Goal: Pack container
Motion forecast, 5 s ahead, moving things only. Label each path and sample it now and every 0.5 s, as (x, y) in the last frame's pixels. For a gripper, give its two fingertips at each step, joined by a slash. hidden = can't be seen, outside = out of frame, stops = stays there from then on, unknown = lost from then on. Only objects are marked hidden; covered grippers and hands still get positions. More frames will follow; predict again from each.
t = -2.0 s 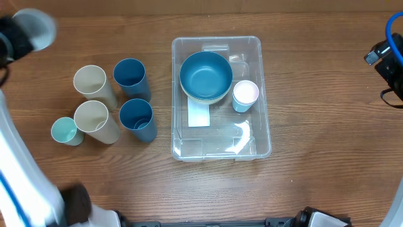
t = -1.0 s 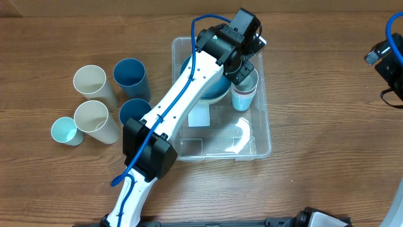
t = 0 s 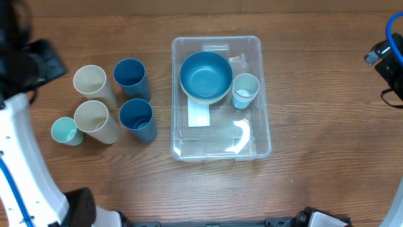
small mint green cup: (67, 131) (68, 131) (69, 131) (21, 87) (196, 37) (231, 70) (246, 85) stops
tall cream cup: (95, 88) (95, 88) (95, 88) (95, 88) hidden (95, 88) (95, 88) (95, 88) (95, 88) (131, 82) (175, 75)
robot's left gripper: (32, 76)/(57, 63) (43, 143)/(56, 125) (60, 148)/(65, 141) (14, 105)/(14, 105) (183, 31)/(184, 31) (235, 64)/(235, 65) (222, 64)/(233, 73) (38, 56)/(64, 42) (66, 89)/(80, 81) (76, 92)/(76, 92) (57, 29)/(57, 29)

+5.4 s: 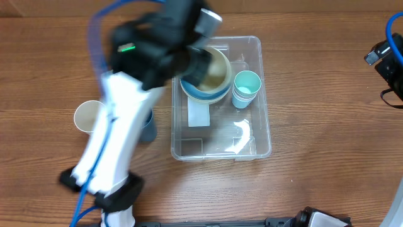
tall cream cup: (210, 69) (242, 102) (247, 108) (248, 106) (249, 106) (249, 106) (249, 106) (247, 108) (242, 111) (237, 115) (236, 115)
tall cream cup: (97, 122) (97, 122) (97, 122) (97, 122) (97, 122) (93, 85) (108, 51) (253, 86) (245, 98) (238, 109) (237, 111)
robot's left gripper: (198, 65)/(198, 65) (232, 93)/(232, 93) (232, 92)/(239, 98) (144, 51)/(170, 59) (55, 113)/(70, 103) (88, 130)/(88, 130) (103, 47)/(103, 47) (242, 79)/(242, 79) (237, 81)/(237, 81) (221, 81)/(232, 91) (127, 56)/(149, 55)

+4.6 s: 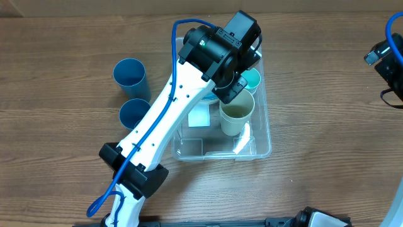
tall blue cup: (132, 80) (133, 80) (133, 80) (117, 49) (124, 44) (168, 81) (202, 111) stops
tall blue cup: (138, 120) (138, 120) (138, 120) (138, 120) (138, 120) (138, 120) (138, 120) (138, 120) (139, 121) (148, 118) (177, 76)
robot's left gripper: (218, 83)/(229, 93) (95, 57)/(117, 51) (106, 84)/(121, 79) (118, 87)/(118, 87) (152, 47)/(153, 47) (185, 95)/(185, 95) (186, 106)/(191, 108) (166, 76)/(188, 81) (114, 112)/(131, 109) (123, 126)/(124, 126) (159, 74)/(159, 74)

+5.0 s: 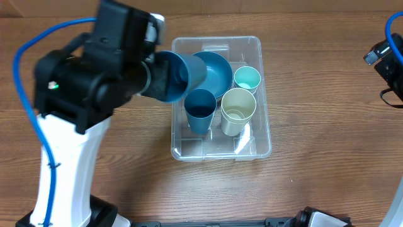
tall blue cup: (177, 76) (198, 91) (201, 106) stops
robot's left gripper: (159, 74)/(159, 74) (182, 89)/(183, 89) (151, 77)/(177, 80) (50, 85)/(101, 72) (51, 85)/(102, 71) (51, 85)/(102, 72) (51, 85)/(102, 72) (51, 85)/(102, 72) (39, 82)/(91, 67) (38, 115)/(84, 100) (90, 151)/(123, 142)
robot's right gripper: (375, 49)/outside (375, 49)/outside (375, 49)/outside (375, 49)/outside (325, 62)/(361, 80) (306, 135)/(343, 138) (280, 147)/(310, 147) (277, 150)/(306, 151) stops

